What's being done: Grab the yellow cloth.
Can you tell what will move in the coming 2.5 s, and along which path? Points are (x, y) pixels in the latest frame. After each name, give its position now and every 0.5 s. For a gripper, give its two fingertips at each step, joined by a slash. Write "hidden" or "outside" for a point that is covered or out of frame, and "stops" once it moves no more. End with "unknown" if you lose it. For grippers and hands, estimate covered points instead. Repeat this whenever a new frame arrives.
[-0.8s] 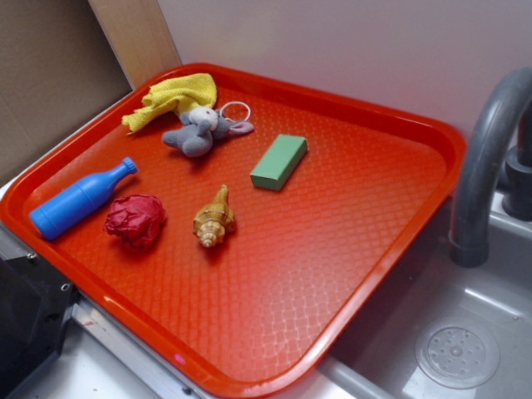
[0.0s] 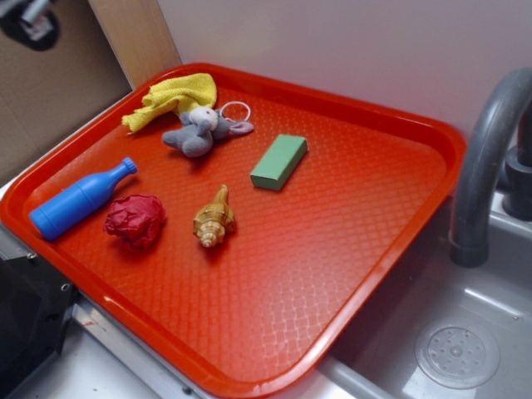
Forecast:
yellow cloth: (171, 98) (171, 98) (171, 98) (171, 98) (173, 102) (165, 114)
gray plush bunny: (203, 131) (203, 131) (203, 131) (203, 131) (203, 136) (199, 149)
robot's right gripper: outside/(39, 28) outside/(107, 38) (116, 29)/(133, 77) (166, 60)/(182, 97) (181, 84)/(193, 115) (180, 119)/(185, 135)

